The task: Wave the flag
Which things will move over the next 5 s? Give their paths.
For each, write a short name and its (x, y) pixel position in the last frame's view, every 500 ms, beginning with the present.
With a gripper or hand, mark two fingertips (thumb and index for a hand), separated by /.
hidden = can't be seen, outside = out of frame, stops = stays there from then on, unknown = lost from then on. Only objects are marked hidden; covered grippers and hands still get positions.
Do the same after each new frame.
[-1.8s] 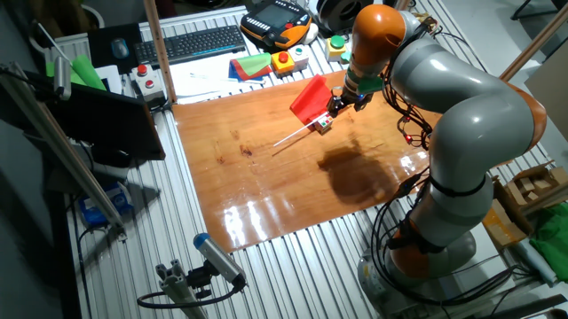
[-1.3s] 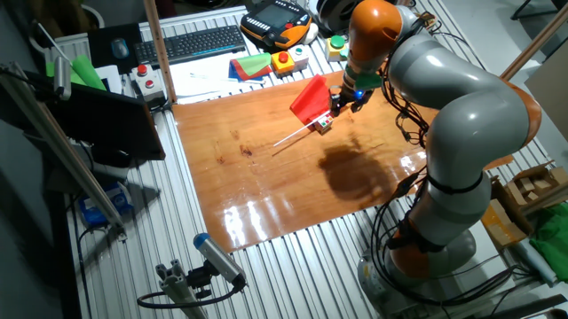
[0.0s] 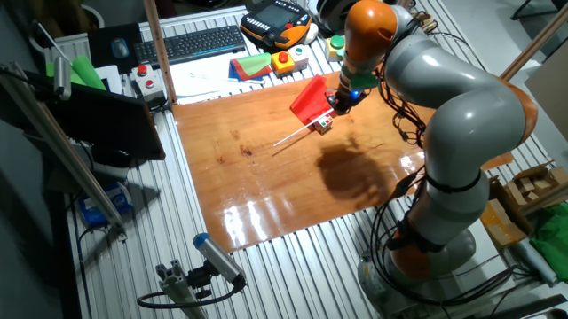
human hand: outside outside (181, 14)/(177, 17) (187, 13)/(181, 16) (192, 12)/(185, 16) stops
gripper: (338, 113)/(338, 113) (332, 116)/(332, 116) (330, 116)/(330, 116) (329, 116)/(329, 116) (327, 117)/(327, 117) (326, 117)/(326, 117) (326, 117)/(326, 117) (324, 119)/(324, 119) (321, 121)/(321, 121) (318, 121)/(318, 121) (317, 121)/(317, 121)

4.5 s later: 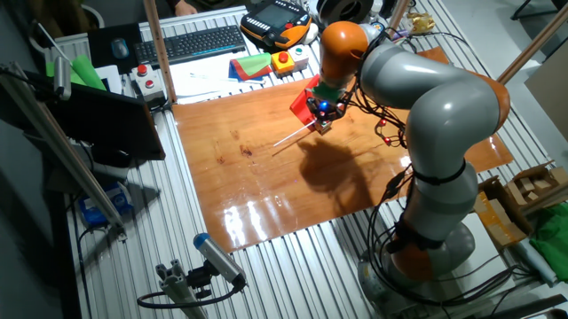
gripper: (318, 121)/(318, 121) (317, 121)/(317, 121) (316, 122)/(316, 122) (316, 122)/(316, 122) (316, 122)/(316, 122) (316, 122)/(316, 122) (314, 122)/(314, 122) (311, 122)/(311, 122) (304, 119)/(310, 124) stops

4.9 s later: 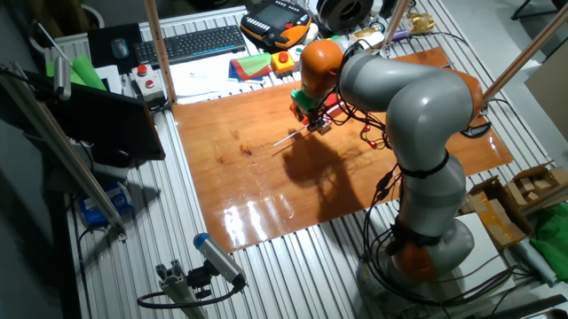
gripper: (300, 120)/(308, 128) (300, 123)/(307, 130) (300, 123)/(307, 131) (301, 124)/(307, 131) (301, 125)/(306, 131) (301, 125)/(306, 131) (300, 126)/(306, 132) (299, 127)/(305, 132) (296, 128)/(302, 134) stops

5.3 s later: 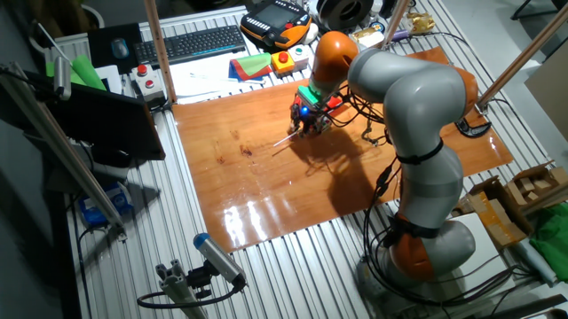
red flag on white stick: (313, 105) (313, 104) (314, 102) (315, 100) (316, 99) (317, 99) (318, 99) (319, 98) (323, 96) (329, 93) (337, 92)
gripper: (294, 131)/(298, 135) (296, 132)/(297, 133) (299, 127)/(299, 127) (302, 123)/(303, 123) (305, 121)/(306, 122) (306, 121)/(306, 121) (306, 121)/(306, 121) (307, 120)/(307, 120) (312, 113)/(312, 114) (312, 109)/(312, 109) (317, 105)/(318, 105)

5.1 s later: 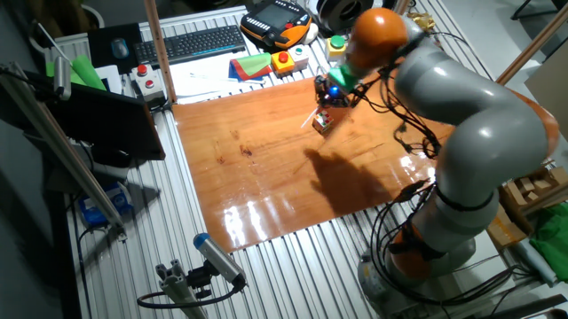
red flag on white stick: (338, 92) (345, 93) (351, 96) (357, 101) (361, 106) (363, 112) (359, 109) (352, 101) (344, 96) (340, 92) (336, 88)

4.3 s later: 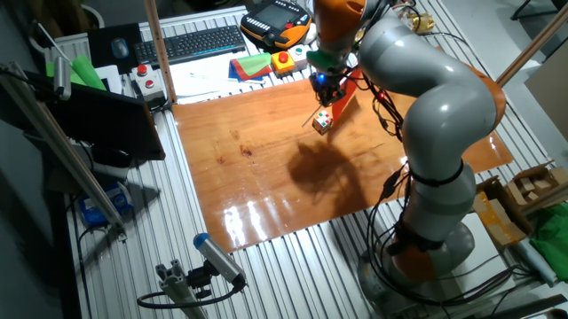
red flag on white stick: (342, 94) (338, 90) (334, 86) (331, 83) (330, 81) (328, 80) (329, 80) (335, 85) (343, 90) (349, 94) (355, 100)

